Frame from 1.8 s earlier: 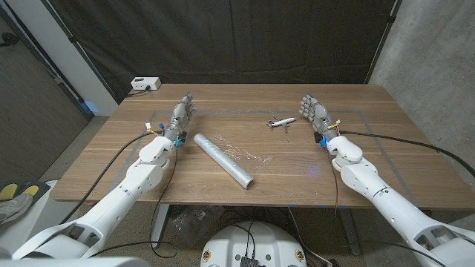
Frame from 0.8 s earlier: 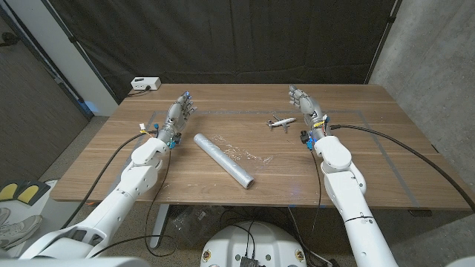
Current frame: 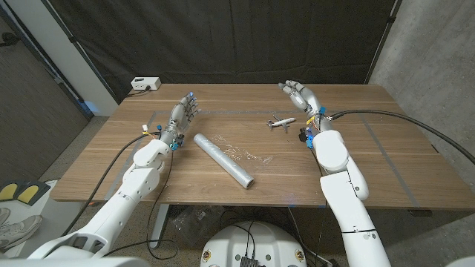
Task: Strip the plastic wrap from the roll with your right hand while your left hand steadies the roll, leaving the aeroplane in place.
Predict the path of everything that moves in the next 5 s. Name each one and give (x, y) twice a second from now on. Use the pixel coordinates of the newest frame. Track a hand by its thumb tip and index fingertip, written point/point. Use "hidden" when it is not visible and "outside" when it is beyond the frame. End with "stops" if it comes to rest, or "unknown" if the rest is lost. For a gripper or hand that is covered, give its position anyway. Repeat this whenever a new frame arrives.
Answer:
left robot hand: (189, 95)/(191, 93) (190, 96)/(193, 94) (196, 94)/(198, 90) (209, 97)/(208, 88) (221, 105)/(219, 89) (225, 115)/(229, 95) (226, 126)/(235, 104) (225, 134)/(235, 113) (222, 141)/(234, 121) (219, 145)/(231, 129) (216, 148)/(230, 135)
right robot hand: (280, 85)/(286, 82) (266, 88)/(278, 82) (264, 89)/(276, 83) (264, 92)/(277, 85) (265, 95)/(278, 88) (265, 98)/(278, 91) stops

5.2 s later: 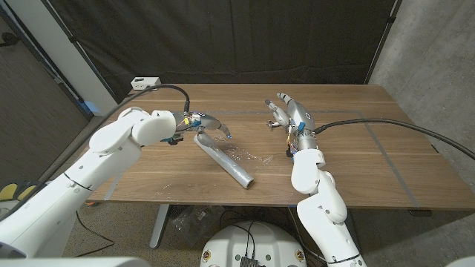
roll of clear plastic wrap: (223, 161) (224, 161) (225, 161) (226, 161) (226, 161) (228, 160) (229, 160) (230, 157) (230, 154) (230, 152) (228, 143)
left robot hand: (215, 149)/(230, 137) (216, 152)/(232, 143) (218, 155)/(234, 149) (219, 159)/(235, 154) (220, 162)/(235, 157) (221, 164)/(230, 155) (222, 164)/(228, 155) (224, 162)/(227, 153) (226, 160)/(228, 150) (228, 158)/(228, 148) (230, 150)/(228, 139)

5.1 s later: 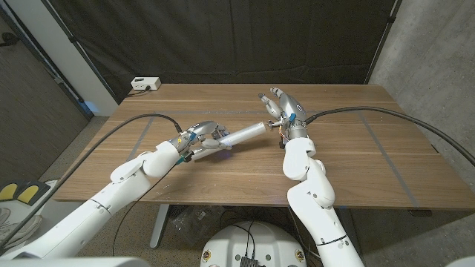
roll of clear plastic wrap: (228, 141) (229, 126) (233, 116) (239, 110) (245, 109) (248, 110) (250, 113) (252, 114) stops
left robot hand: (231, 148)/(228, 137) (232, 132)/(229, 122) (235, 121)/(232, 112) (240, 116)/(238, 107) (244, 114)/(243, 105) (248, 115)/(246, 106) (250, 116)/(249, 108) (252, 116)/(251, 110) (254, 116)/(253, 111) (255, 117)/(256, 113) (253, 110)/(265, 115)
right robot hand: (259, 94)/(271, 89) (260, 94)/(271, 90) (263, 94)/(272, 92) (270, 98)/(275, 100) (277, 103)/(276, 109) (281, 104)/(271, 111) (282, 104)/(266, 109) (278, 109)/(264, 111) (271, 116)/(263, 114) (272, 117)/(266, 118) (275, 116)/(270, 118)

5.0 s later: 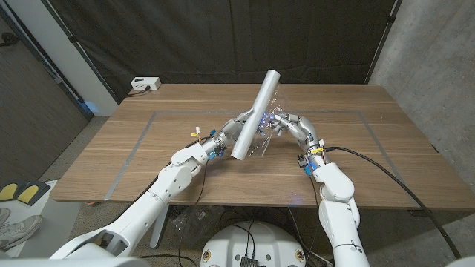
roll of clear plastic wrap: (255, 115) (249, 131) (253, 137) (255, 141) (257, 141) (258, 139) (261, 138) (264, 136) stops
left robot hand: (253, 110)/(265, 115) (252, 109)/(269, 113) (251, 109)/(270, 114) (247, 109)/(272, 116) (244, 109)/(272, 116) (242, 107)/(272, 114) (241, 103)/(274, 109) (239, 100)/(276, 103) (237, 100)/(274, 102) (234, 104)/(264, 108) (233, 105)/(261, 111)
right robot hand: (275, 116)/(270, 118) (276, 116)/(273, 116) (279, 113)/(277, 113) (282, 109)/(281, 108) (286, 103)/(284, 103) (289, 97)/(287, 97) (290, 92)/(288, 93) (290, 86)/(289, 88) (292, 81)/(290, 83) (295, 75)/(293, 77) (295, 71)/(293, 73)

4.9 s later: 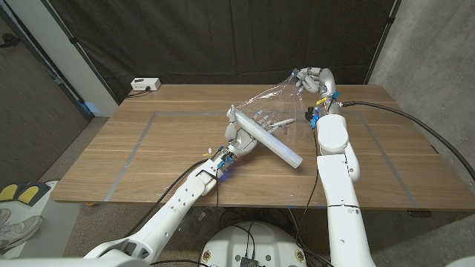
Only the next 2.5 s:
roll of clear plastic wrap: (265, 137) (266, 138) (266, 139) (262, 149) (258, 168) (258, 174)
right robot hand: (295, 71)/(292, 74) (297, 68)/(295, 70) (300, 65)/(298, 68) (297, 62)/(302, 64) (294, 56)/(310, 55) (292, 55)/(308, 55)

